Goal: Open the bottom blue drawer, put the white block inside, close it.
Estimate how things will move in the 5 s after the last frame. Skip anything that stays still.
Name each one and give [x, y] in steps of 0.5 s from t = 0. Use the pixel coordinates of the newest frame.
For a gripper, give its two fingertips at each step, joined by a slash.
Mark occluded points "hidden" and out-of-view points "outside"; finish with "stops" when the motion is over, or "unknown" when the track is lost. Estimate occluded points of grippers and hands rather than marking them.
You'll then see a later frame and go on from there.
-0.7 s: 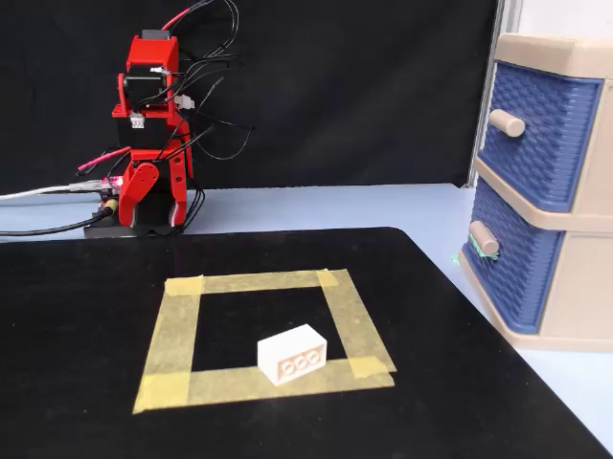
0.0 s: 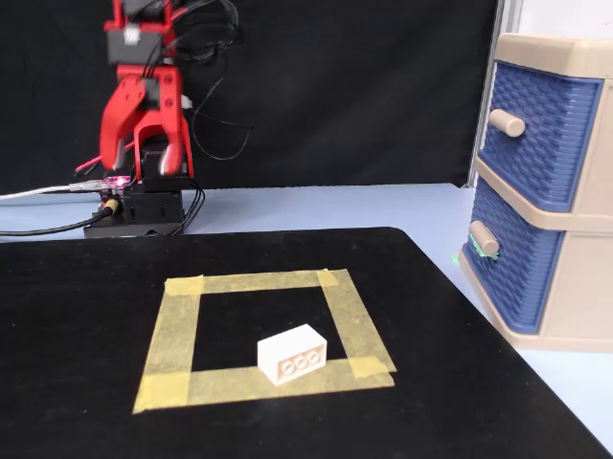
white block: [292, 354] [292, 354] [292, 354] [292, 354] [292, 354] [292, 354] [292, 354] [292, 354] [291, 353] [291, 351] [345, 243]
blue drawer with green-marked knob: [559, 249] [559, 249] [559, 249] [559, 249] [521, 249] [473, 249] [464, 249] stops
red robot gripper: [112, 169]/[167, 174] [304, 219]/[332, 193] [459, 261]/[468, 209] [472, 267]/[483, 217] [425, 267]/[439, 224] [365, 264]/[381, 230] [279, 208]/[316, 180] [266, 271]/[308, 280] [264, 312]/[305, 330] [265, 336]/[305, 356] [324, 249]/[363, 248]

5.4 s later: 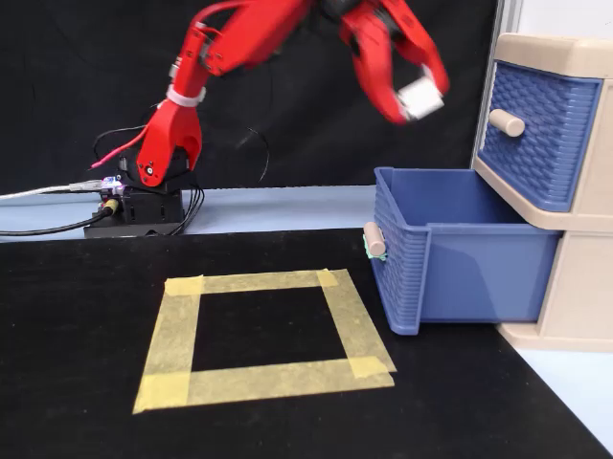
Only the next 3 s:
blue drawer with green-marked knob: [464, 249] [472, 248] [481, 247] [503, 247] [559, 249] stops
red robot gripper: [402, 119]/[440, 90] [382, 156]/[426, 135] [363, 194]/[412, 181] [364, 228]/[418, 219] [377, 233]/[427, 216] [141, 189]/[193, 187] [128, 223]/[175, 224]

